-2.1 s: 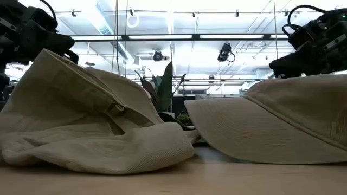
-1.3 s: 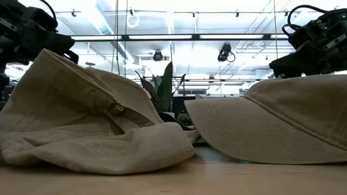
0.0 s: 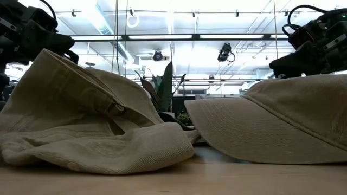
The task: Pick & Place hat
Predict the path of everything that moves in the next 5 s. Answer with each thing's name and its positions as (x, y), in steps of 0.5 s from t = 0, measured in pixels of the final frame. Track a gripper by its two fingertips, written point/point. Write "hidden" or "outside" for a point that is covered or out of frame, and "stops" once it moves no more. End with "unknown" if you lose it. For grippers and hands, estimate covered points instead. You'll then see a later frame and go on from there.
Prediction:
robot's left gripper: (73, 42)/(70, 40) (79, 46)/(77, 44) (89, 51)/(87, 50) (84, 8)/(83, 6) (86, 8)/(86, 8) outside outside outside (78, 34)/(75, 18) (70, 55)/(61, 47) (50, 90)/(39, 86)
robot's right gripper: (272, 64)/(270, 66) (272, 63)/(270, 64) (265, 45)/(264, 46) (269, 8)/(267, 11) (270, 7)/(270, 8) outside outside outside outside/(254, 2) outside/(248, 6) outside/(247, 5)

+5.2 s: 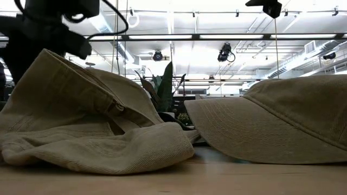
dark gray baseball cap: hidden hidden (36, 115) (51, 73) (81, 11) (99, 23) (106, 49) (106, 61) (103, 63) (100, 64) (100, 70)
crumpled tan cap: (92, 118) (91, 118) (96, 119) (102, 121) (99, 123) stops
robot's left gripper: (40, 102)/(26, 99) (34, 129)/(20, 129) (27, 129)/(26, 129) (52, 46)/(52, 46) (81, 5)/(80, 4) (95, 18)/(95, 18) (101, 40)/(101, 40) (103, 54)/(103, 54) (102, 55)/(102, 55) (90, 58)/(90, 57) (90, 60)/(90, 60)
robot's right gripper: outside/(247, 5) outside/(241, 7) outside/(236, 9) outside/(236, 6) stops

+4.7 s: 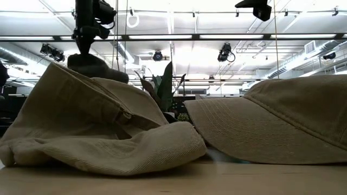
dark gray baseball cap: (97, 69) (101, 75) (104, 81) hidden hidden hidden hidden hidden hidden hidden hidden
robot's left gripper: (86, 59)/(86, 59) (95, 64)/(95, 64) (104, 75)/(103, 75) (106, 80)/(106, 80) (92, 88)/(92, 88) (100, 94)/(100, 94) (109, 96)/(108, 96) (114, 97)/(111, 96) (114, 73)/(113, 72) (136, 10)/(136, 6) outside
robot's right gripper: outside/(237, 6) outside/(236, 6) outside/(236, 6) outside/(236, 6) outside/(236, 6) outside/(236, 6) outside/(236, 6) outside/(236, 6) outside/(237, 5) outside/(271, 9) (292, 16)/(276, 32)

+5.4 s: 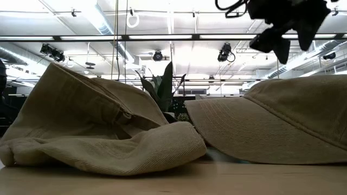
black baseball cap: hidden hidden hidden hidden hidden (317, 79) (289, 57) (253, 29) (218, 2) stops
robot's right gripper: (307, 52)/(286, 64) (334, 88)/(295, 101) (337, 115)/(298, 120) (322, 128)/(299, 129) (315, 107)/(313, 108) (309, 67)/(307, 68) (284, 35)/(283, 36) outside outside outside outside

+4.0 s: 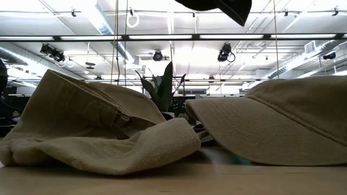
black baseball cap: (218, 2) (219, 2) (220, 1) (206, 5) (172, 15) (165, 13) (164, 7) (163, 1) (165, 1) (179, 1) (184, 1)
robot's right gripper: outside outside outside outside outside outside outside outside/(200, 8) outside/(193, 4) outside outside

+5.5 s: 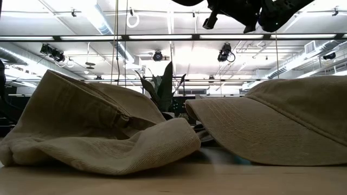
black baseball cap: (188, 1) (198, 1) hidden (206, 1) (197, 1) (185, 5) (126, 27) (108, 43) (111, 62) (111, 70) (109, 74)
robot's left gripper: outside outside outside outside outside outside outside (120, 25)/(121, 25) (129, 45)/(130, 45) (125, 64)/(126, 65) (120, 59)/(121, 59)
robot's right gripper: outside outside outside outside outside outside/(207, 10) outside/(208, 13) outside outside outside outside

